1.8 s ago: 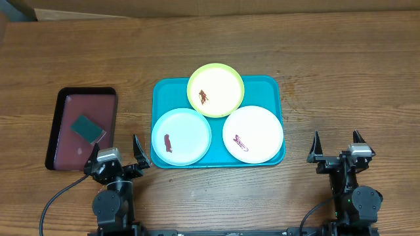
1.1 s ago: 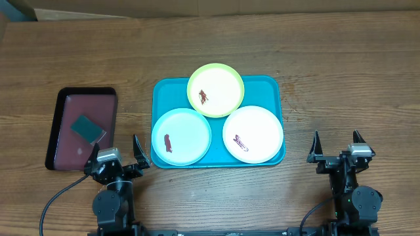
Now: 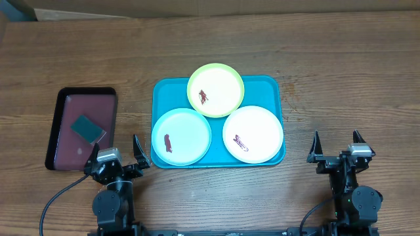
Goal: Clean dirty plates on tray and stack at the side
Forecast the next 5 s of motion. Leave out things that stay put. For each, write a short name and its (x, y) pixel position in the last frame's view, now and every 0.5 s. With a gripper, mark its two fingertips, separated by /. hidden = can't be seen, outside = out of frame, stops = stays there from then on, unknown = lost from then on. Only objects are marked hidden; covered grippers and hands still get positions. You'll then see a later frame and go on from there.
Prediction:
robot's left gripper: (98, 144)/(133, 136) (98, 144)/(133, 136) (98, 144)/(133, 136) (141, 131)/(158, 139) (106, 121)/(142, 126) (57, 102)/(92, 82) (66, 120)/(89, 96) (76, 147)/(98, 124) (77, 141)/(97, 119) (83, 140)/(99, 121) (89, 132)/(91, 131)

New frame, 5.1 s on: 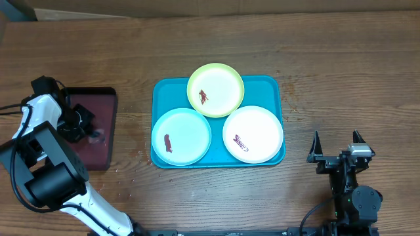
robot's left gripper: (88, 133)/(90, 131) (73, 139)/(92, 117) (78, 133)/(86, 124) (89, 138)/(91, 136) (84, 150)/(101, 131) (87, 144)/(100, 128) (85, 131)/(86, 130) (70, 136)/(90, 113) (73, 133)/(83, 122) (85, 134)/(86, 134) (84, 148)/(100, 130)

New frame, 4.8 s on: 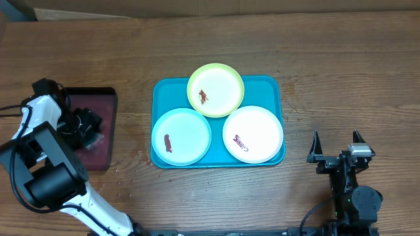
green sponge: (87, 134) (88, 135) (89, 135) (88, 134) (87, 133) (87, 133) (88, 134) (89, 134) (88, 133) (72, 112) (70, 100)
robot's left gripper: (79, 148)/(99, 127) (95, 138)/(95, 137) (78, 143)/(96, 122) (72, 139)/(89, 121) (76, 129)/(79, 126) (76, 146)/(97, 124) (96, 138)/(96, 137) (78, 143)/(98, 123) (87, 135)/(88, 135) (58, 100)/(59, 100) (77, 117)/(77, 117)

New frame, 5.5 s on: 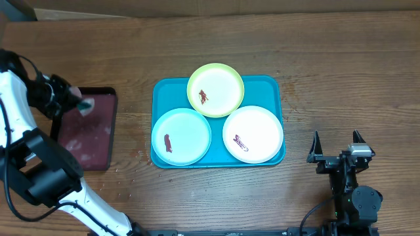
green sponge: (81, 102) (85, 94) (70, 96) (73, 90) (67, 91) (60, 93) (60, 95) (60, 99) (60, 103) (73, 109) (75, 107)
robot's left gripper: (83, 102)/(83, 101) (86, 94)/(86, 94) (73, 96)/(73, 96) (77, 89)/(77, 89) (68, 91)/(68, 90) (64, 93)/(64, 93) (64, 93)/(64, 93) (64, 93)/(64, 93) (64, 103)/(64, 103) (65, 97)/(65, 97) (83, 112)/(83, 111)

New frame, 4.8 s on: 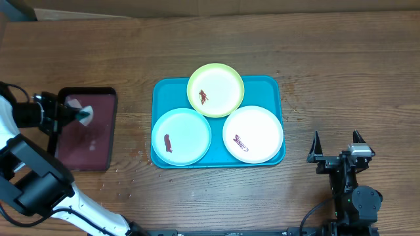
green sponge: (81, 113) (65, 99) (84, 117) (75, 116) (81, 116) (75, 111) (78, 98) (143, 117) (183, 129) (185, 131) (187, 133)
robot's left gripper: (81, 112)/(81, 112) (67, 98)/(67, 98) (85, 116)/(85, 116) (64, 109)/(64, 109) (76, 105)/(76, 105) (86, 119)/(86, 119) (68, 84)/(68, 84) (143, 97)/(143, 96) (185, 125)/(186, 125) (178, 136)/(192, 131) (175, 125)/(193, 120)

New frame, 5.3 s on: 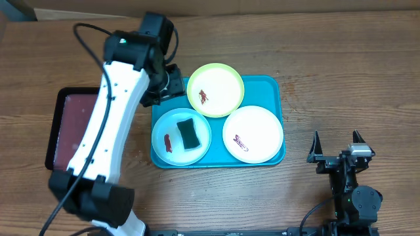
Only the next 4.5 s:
robot's left gripper: (159, 101)/(179, 94) (123, 119)/(154, 108) (114, 125)/(151, 105) (107, 129)/(144, 108) (107, 129)/(144, 109) (107, 128)/(144, 108) (108, 126)/(144, 106) (108, 126)/(144, 106) (110, 126)/(146, 107) (116, 134)/(151, 116)
robot's right gripper: (315, 132)/(353, 131) (303, 135)/(339, 129) (273, 201)/(293, 159) (311, 151)/(336, 96) (326, 130)/(338, 71) (336, 57)/(357, 57) (249, 82)/(284, 76) (219, 99)/(233, 95) (206, 115)/(212, 113) (207, 121)/(213, 119)

